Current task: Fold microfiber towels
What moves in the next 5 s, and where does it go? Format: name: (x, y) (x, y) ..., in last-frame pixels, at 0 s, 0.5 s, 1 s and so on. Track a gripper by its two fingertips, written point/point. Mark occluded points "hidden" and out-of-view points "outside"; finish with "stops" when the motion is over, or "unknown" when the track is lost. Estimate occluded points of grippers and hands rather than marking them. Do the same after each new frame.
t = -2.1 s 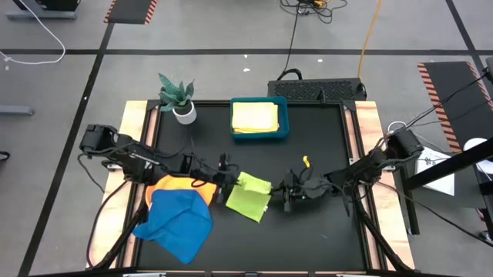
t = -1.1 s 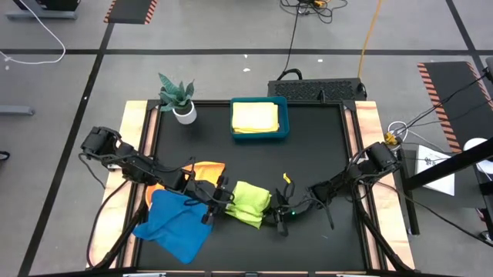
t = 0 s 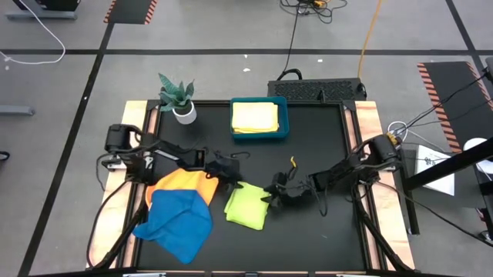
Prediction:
lime green towel: (247, 205) (246, 207) (251, 187) (257, 149) (258, 126) (257, 118) stops
left gripper: (243, 186)/(234, 189) (243, 188)/(235, 189) (246, 171)/(244, 173) (248, 136)/(247, 138) (246, 121)/(245, 123) (245, 121)/(242, 123) (237, 136)/(232, 140) (227, 157)/(220, 165) (212, 174)/(203, 182) (196, 185)/(187, 190) (196, 190)/(189, 194)
right gripper: (263, 189)/(260, 199) (263, 193)/(261, 200) (269, 183)/(268, 186) (273, 142)/(273, 144) (272, 121)/(273, 124) (269, 120)/(272, 126) (265, 131)/(269, 140) (260, 151)/(260, 158) (246, 162)/(246, 170) (226, 158)/(226, 169) (223, 164)/(223, 171)

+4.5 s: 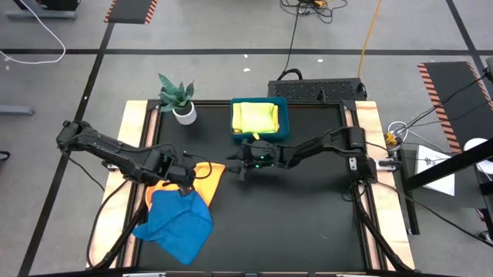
orange towel: (186, 189) (186, 189) (188, 187) (214, 182) (231, 179) (232, 179) (232, 179) (234, 168) (240, 167) (248, 204) (249, 223)
blue towel: (176, 223) (176, 223) (178, 222) (198, 210) (210, 203) (211, 203) (211, 203) (218, 195) (228, 181) stops
left gripper: (196, 185)/(187, 190) (196, 190)/(189, 194) (196, 191)/(191, 194) (196, 186)/(192, 189) (203, 171)/(195, 176) (206, 162)/(196, 168) (203, 162)/(196, 167) (195, 153)/(193, 156) (191, 153)/(189, 156) (195, 192)/(194, 194) (199, 200)/(198, 202)
right gripper: (226, 158)/(226, 169) (223, 164)/(223, 171) (227, 164)/(227, 167) (251, 165)/(251, 167) (269, 168)/(269, 170) (270, 169)/(270, 171) (270, 168)/(270, 171) (275, 165)/(275, 167) (288, 172)/(288, 175) (297, 201)/(298, 204) (296, 202)/(296, 205)

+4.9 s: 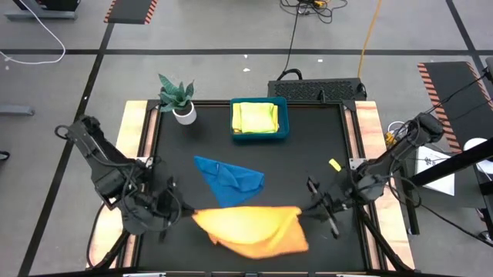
orange towel: (253, 230) (242, 206) (244, 205) (243, 211) (243, 216) stops
left gripper: (197, 211)/(196, 213) (205, 174)/(203, 176) (206, 175)/(205, 177) (201, 195)/(199, 197) (197, 214)/(195, 216) (200, 219)/(197, 223) (208, 213)/(204, 221) (216, 207)/(212, 218) (237, 203)/(231, 215) (267, 200)/(261, 211) (278, 199)/(273, 207)
right gripper: (298, 211)/(299, 214) (290, 181)/(290, 183) (293, 180)/(293, 182) (290, 203)/(291, 205) (290, 222)/(291, 224) (290, 226)/(291, 229) (290, 218)/(290, 224) (290, 210)/(290, 218) (290, 208)/(290, 215) (290, 211)/(290, 214) (284, 204)/(283, 206)

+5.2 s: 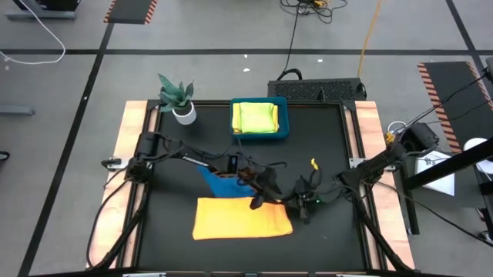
orange towel: (242, 219) (242, 217) (242, 217) (242, 215) (243, 212) (242, 210) (242, 209) (248, 207) (255, 202) (260, 192) (262, 199)
left gripper: (283, 199)/(277, 205) (281, 197)/(277, 206) (280, 196)/(277, 202) (279, 192)/(277, 195) (278, 186)/(275, 189) (276, 184)/(275, 188) (275, 183)/(274, 186) (277, 180)/(275, 182) (279, 173)/(278, 175) (277, 165)/(276, 168) (269, 177)/(267, 180)
right gripper: (280, 200)/(280, 202) (280, 199)/(280, 201) (280, 195)/(280, 198) (283, 191)/(283, 197) (287, 189)/(288, 198) (287, 192)/(289, 200) (287, 195)/(289, 201) (293, 198)/(293, 200) (298, 192)/(299, 194) (300, 180)/(300, 182) (299, 193)/(299, 195)

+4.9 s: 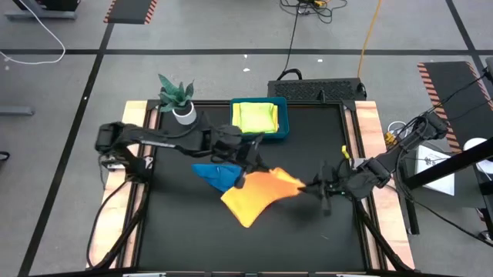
orange towel: (260, 194) (270, 222) (270, 208) (269, 194) (268, 195) (268, 198) (268, 199) (269, 202) stops
left gripper: (272, 169)/(270, 172) (257, 209)/(255, 212) (256, 187)/(254, 190) (255, 164)/(254, 167) (251, 177)/(250, 179) (252, 197)/(251, 200) (252, 208)/(251, 211) (251, 210)/(249, 215) (253, 200)/(250, 209) (255, 191)/(253, 199) (253, 178)/(253, 186)
right gripper: (298, 188)/(298, 190) (303, 213)/(304, 215) (298, 192)/(299, 194) (293, 171)/(293, 173) (286, 181)/(287, 183) (285, 194)/(286, 196) (287, 202)/(287, 204) (287, 209)/(289, 212) (286, 210)/(289, 218) (281, 200)/(284, 211) (277, 182)/(277, 192)

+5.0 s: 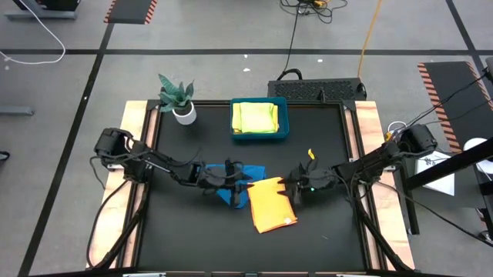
orange towel: (271, 205) (271, 205) (271, 205) (271, 205) (271, 205) (271, 204) (272, 202) (273, 198) (268, 191) (265, 172) (263, 152)
left gripper: (253, 178)/(253, 186) (253, 176)/(255, 186) (253, 174)/(255, 185) (253, 173)/(255, 183) (251, 175)/(253, 185) (253, 179)/(255, 188) (252, 181)/(253, 187) (255, 179)/(255, 182) (252, 172)/(252, 175) (250, 157)/(250, 160) (247, 142)/(247, 144)
right gripper: (277, 182)/(277, 192) (277, 180)/(277, 190) (277, 178)/(277, 188) (277, 176)/(277, 185) (278, 175)/(277, 184) (279, 175)/(278, 185) (279, 174)/(277, 181) (277, 173)/(277, 175) (279, 171)/(279, 173) (278, 158)/(278, 160) (277, 142)/(277, 145)

